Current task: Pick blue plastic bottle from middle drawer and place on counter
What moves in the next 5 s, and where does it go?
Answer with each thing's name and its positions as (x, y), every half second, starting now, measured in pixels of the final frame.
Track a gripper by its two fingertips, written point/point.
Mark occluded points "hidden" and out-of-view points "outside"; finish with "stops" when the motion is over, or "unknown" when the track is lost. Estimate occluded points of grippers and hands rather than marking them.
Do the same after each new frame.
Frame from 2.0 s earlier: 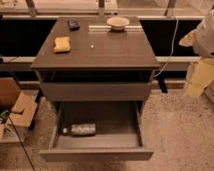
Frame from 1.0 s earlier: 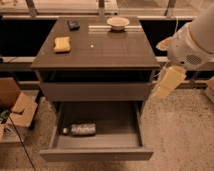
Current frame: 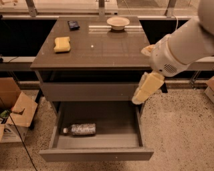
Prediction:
robot gripper: (135, 102)/(141, 51) (125, 106)/(133, 60) (120, 108)/(129, 64) (115, 112)/(126, 70) (108, 116)/(121, 78) (103, 118)/(115, 83) (98, 121)/(109, 87) (94, 124)/(106, 93) (91, 127)/(102, 98) (88, 130)/(99, 104) (86, 132)/(97, 107)

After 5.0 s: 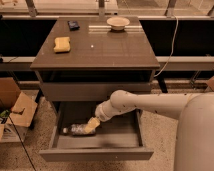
clear plastic bottle: (81, 129) (81, 129) (81, 129) (80, 129) (79, 130) (80, 131) (80, 132) (85, 131) (91, 131) (95, 123) (100, 116)
robot gripper: (86, 132)/(97, 107) (84, 133)/(95, 109) (82, 135)/(93, 113) (80, 137)/(91, 117) (79, 138)/(88, 121) (80, 138)/(88, 124) (82, 139)/(87, 128) (89, 138)/(93, 127) (95, 138)/(99, 126) (101, 131)/(103, 117) (108, 124)/(107, 109)

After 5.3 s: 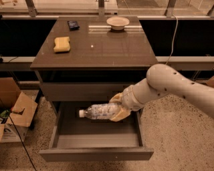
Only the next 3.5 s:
clear plastic bottle: (103, 111) (108, 94) (111, 68) (112, 49) (110, 53) (114, 54) (116, 50) (119, 44)
robot gripper: (112, 120)/(110, 103) (117, 103)/(114, 85) (121, 77)/(117, 59) (122, 59)/(118, 40) (119, 62)/(117, 44) (120, 62)/(120, 46) (122, 58)/(123, 43) (124, 52)/(126, 38)

